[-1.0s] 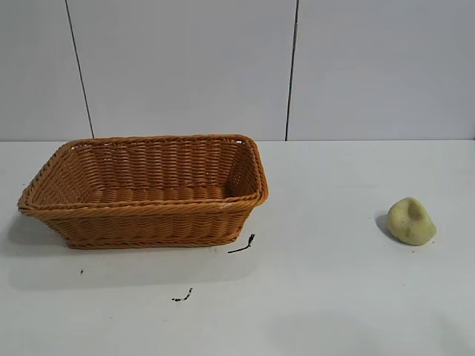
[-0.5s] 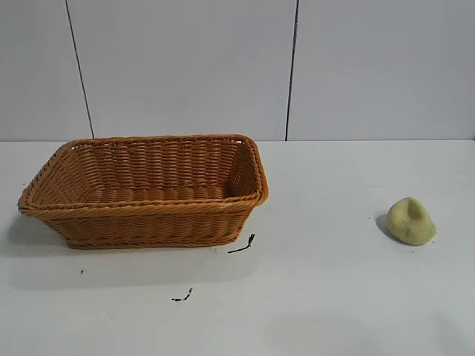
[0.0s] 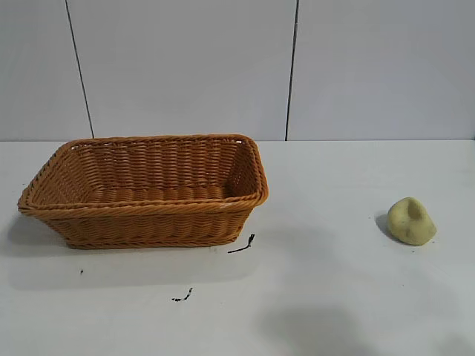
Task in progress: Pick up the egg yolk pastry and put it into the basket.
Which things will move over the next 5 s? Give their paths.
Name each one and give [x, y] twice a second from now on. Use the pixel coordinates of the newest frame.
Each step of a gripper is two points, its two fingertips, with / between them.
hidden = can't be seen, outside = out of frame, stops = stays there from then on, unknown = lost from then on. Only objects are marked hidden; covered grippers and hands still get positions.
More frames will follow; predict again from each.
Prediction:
yellow egg yolk pastry: [410, 222] [410, 222] [410, 222] [410, 222] [410, 222] [412, 214] [419, 166] [384, 92] [241, 75] [149, 147] [160, 184]
robot's right gripper: outside outside [429, 185]/outside [399, 210]/[445, 209] [391, 233]/[435, 231] [405, 237]/[421, 236] [418, 168]/[431, 168] [385, 95]/[398, 95] [239, 85]/[251, 84] [146, 163]/[159, 160] [157, 192]/[174, 186]

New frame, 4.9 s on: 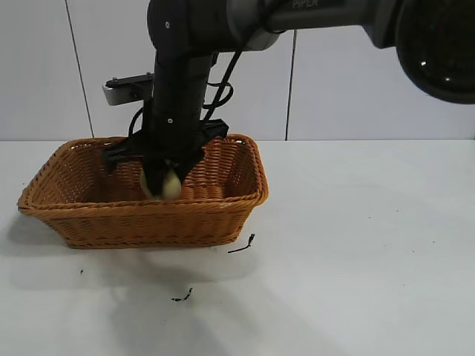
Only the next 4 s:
yellow egg yolk pastry: [160, 183] [160, 189] [160, 193] stops
robot's right gripper: [157, 193]/[171, 188] [151, 195]/[188, 184] [168, 103]/[210, 98] [293, 84]/[330, 84] [363, 80]/[402, 80] [423, 83]/[472, 83] outside outside outside

